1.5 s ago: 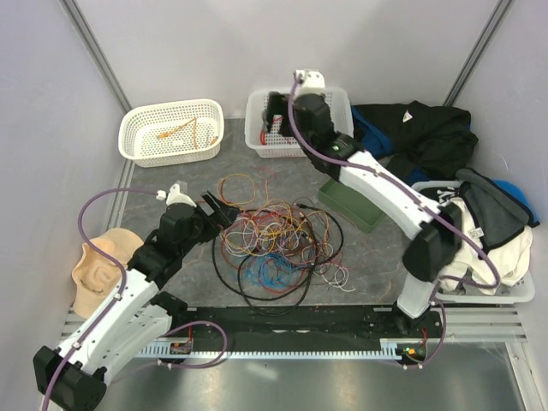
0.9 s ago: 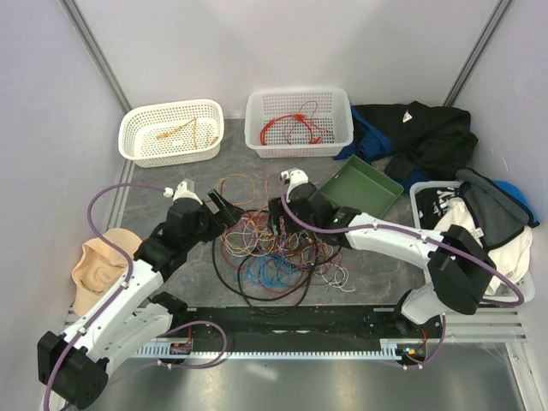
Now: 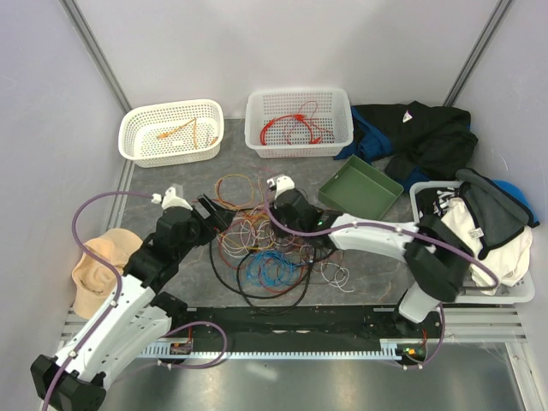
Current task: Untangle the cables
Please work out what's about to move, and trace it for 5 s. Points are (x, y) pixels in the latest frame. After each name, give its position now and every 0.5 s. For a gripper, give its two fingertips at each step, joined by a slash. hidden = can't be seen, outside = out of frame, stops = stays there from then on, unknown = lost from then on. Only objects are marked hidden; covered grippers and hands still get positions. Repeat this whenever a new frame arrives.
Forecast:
thick yellow cable: (249, 206) (253, 205) (258, 203) (262, 202) (267, 201) (275, 200) (274, 200) (277, 193) (290, 179) (296, 172) (301, 172)
thin yellow wire: (272, 218) (275, 216) (278, 213) (280, 211) (281, 211) (283, 210) (283, 208) (288, 210) (296, 214) stops
looped yellow wire: (271, 228) (274, 224) (277, 221) (279, 218) stops
thin dark brown wire: (304, 240) (304, 237) (304, 235) (304, 233) (305, 234) (306, 236) (307, 238) (306, 231) (303, 215) (303, 209) (304, 210)
robot's left gripper: (213, 225)/(232, 212) (212, 200)/(233, 190) (262, 211)/(275, 219) (269, 221)/(287, 234) (280, 220)/(283, 222) (274, 209)/(274, 209) (239, 195)/(265, 207) (256, 193)/(275, 215) (228, 191)/(257, 197) (251, 193)/(278, 203) (270, 191)/(286, 199)
robot's right gripper: (272, 224)/(272, 224) (286, 197)/(286, 197) (292, 202)/(292, 202) (293, 197)/(293, 197) (294, 198)/(294, 198) (305, 196)/(305, 196) (307, 197)/(307, 197) (308, 194)/(308, 194) (321, 156)/(321, 156) (326, 146)/(326, 146) (327, 150)/(327, 150)

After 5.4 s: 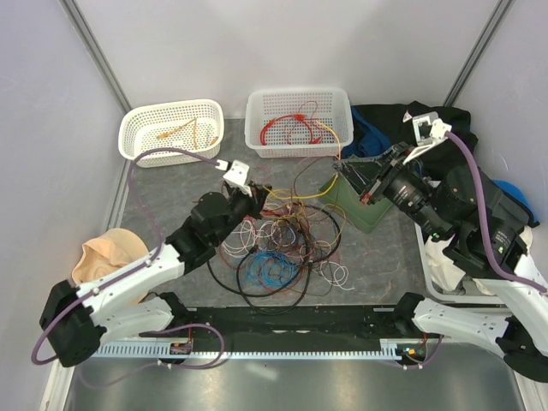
thick yellow cable: (309, 174) (281, 188) (252, 173) (270, 164) (263, 159) (263, 158) (277, 158) (303, 182) (306, 203) (299, 196) (289, 191)
thin yellow wire: (298, 217) (289, 211) (280, 209) (277, 211) (274, 213) (276, 212) (282, 209) (287, 211) stops
thin dark brown wire: (310, 216) (308, 240) (305, 247) stops
robot's left gripper: (270, 185)/(270, 185) (232, 146)/(232, 146) (248, 124)/(248, 124) (258, 122)/(258, 122) (261, 123)/(261, 123) (260, 135)/(260, 135) (245, 145)/(245, 145) (240, 166)/(240, 166) (240, 178)/(263, 183) (252, 167)/(268, 190) (287, 176)/(295, 204)
robot's right gripper: (336, 160)/(336, 160) (325, 195)/(328, 195) (310, 201)/(331, 193) (274, 197)/(293, 187) (239, 179)/(256, 170) (235, 158)/(236, 158) (264, 157)/(264, 157) (314, 163)/(314, 163) (315, 155)/(315, 155) (301, 159)/(301, 159) (290, 166)/(290, 166)

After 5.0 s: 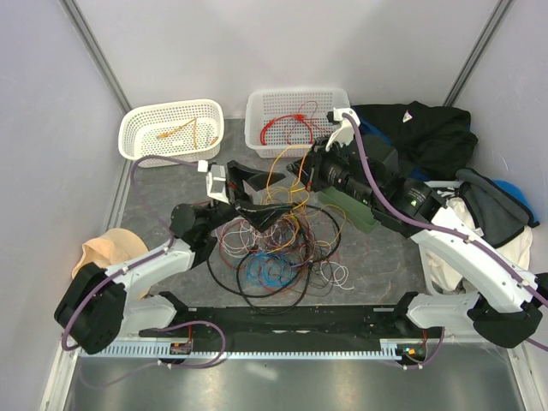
thick yellow cable: (289, 190) (286, 204) (287, 202) (242, 138) (202, 93) (170, 95) (154, 120) (160, 135) stops
robot's left gripper: (285, 175)/(293, 204) (310, 189)/(310, 190) (302, 161)/(302, 161) (226, 110)/(226, 110) (184, 72)/(184, 72) (153, 85)/(153, 85) (120, 96)/(120, 96) (134, 115)/(156, 99) (227, 178)/(247, 166) (261, 186)/(283, 178) (264, 192)/(285, 181)
robot's right gripper: (290, 165)/(290, 165) (287, 168)/(287, 168) (288, 189)/(315, 180) (313, 186)/(342, 179) (310, 216)/(336, 210) (308, 218)/(334, 212) (306, 217)/(332, 211) (307, 216)/(332, 210) (304, 217)/(329, 214) (309, 221)/(333, 219) (314, 221)/(339, 219)

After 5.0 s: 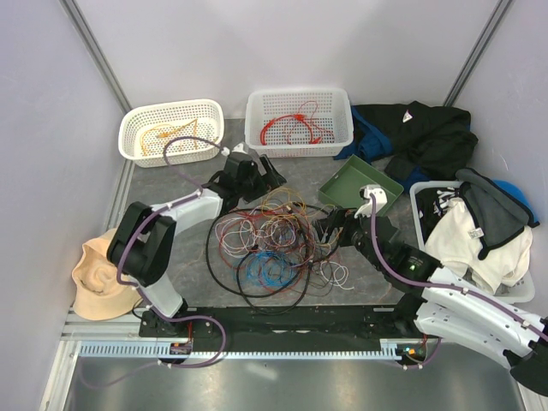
thin yellow wire: (281, 208) (281, 208) (285, 202) (291, 192) (253, 159) (230, 139) (229, 137) (232, 139) (256, 152) (290, 148) (295, 155)
looped yellow wire: (279, 225) (279, 225) (279, 224) (278, 223) (290, 237) (294, 248) (292, 251) (290, 252) (291, 250) (284, 298) (285, 307)
robot's left gripper: (264, 192)/(285, 181) (282, 195)/(296, 180) (284, 175)/(287, 172) (284, 155)/(284, 155) (231, 78)/(231, 78) (235, 88)/(235, 88) (230, 84)/(230, 84) (229, 87)/(229, 87) (211, 118)/(211, 118) (211, 182)/(237, 174) (202, 159)/(224, 154)
robot's right gripper: (314, 221)/(339, 219) (316, 221)/(341, 219) (321, 220)/(346, 218) (325, 220)/(351, 218) (311, 210)/(336, 205) (281, 210)/(302, 198) (262, 232)/(282, 215) (254, 223)/(264, 216) (282, 190)/(282, 190) (308, 141)/(308, 141) (300, 155)/(300, 155)

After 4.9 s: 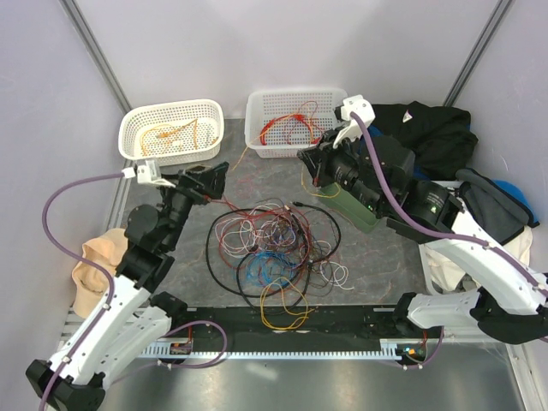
thin yellow wire: (291, 151) (321, 183) (327, 201) (308, 188) (301, 201) (269, 153) (203, 113) (181, 123) (173, 138) stops
robot's left gripper: (204, 164)/(226, 161) (196, 132)/(220, 124) (256, 156)/(267, 170) (284, 183)/(288, 207) (300, 193)/(301, 194) (268, 141)/(268, 141) (205, 72)/(205, 72) (164, 71)/(164, 71) (148, 107)/(172, 95) (212, 132)/(238, 123) (282, 246)/(297, 253)
robot's right gripper: (301, 151)/(301, 151) (306, 170)/(306, 170) (308, 173)/(308, 173) (292, 173)/(292, 173) (285, 174)/(285, 174) (285, 174)/(315, 163) (307, 184)/(338, 173) (304, 211)/(333, 200) (303, 209)/(331, 198) (304, 214)/(332, 206) (315, 220)/(342, 214)

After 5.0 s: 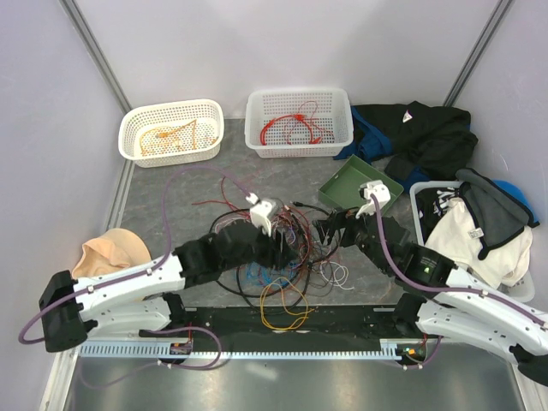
looped yellow wire: (285, 307) (285, 307) (285, 307) (285, 307) (283, 288) (274, 229) (215, 175) (167, 109) (166, 98) (171, 130) (174, 137)
robot's left gripper: (282, 246)/(297, 253) (278, 292)/(295, 300) (275, 293)/(289, 292) (281, 298)/(288, 296) (289, 287)/(289, 287) (275, 205)/(275, 205) (207, 124)/(207, 124) (157, 69)/(157, 69) (150, 33)/(150, 33) (174, 105)/(174, 105) (155, 127)/(175, 108)
robot's right gripper: (315, 220)/(342, 214) (317, 228)/(344, 224) (317, 233)/(343, 230) (316, 237)/(342, 234) (317, 236)/(342, 233) (318, 232)/(341, 227) (314, 226)/(335, 218) (309, 229)/(332, 220) (303, 228)/(328, 218) (305, 225)/(331, 215) (309, 224)/(334, 215)

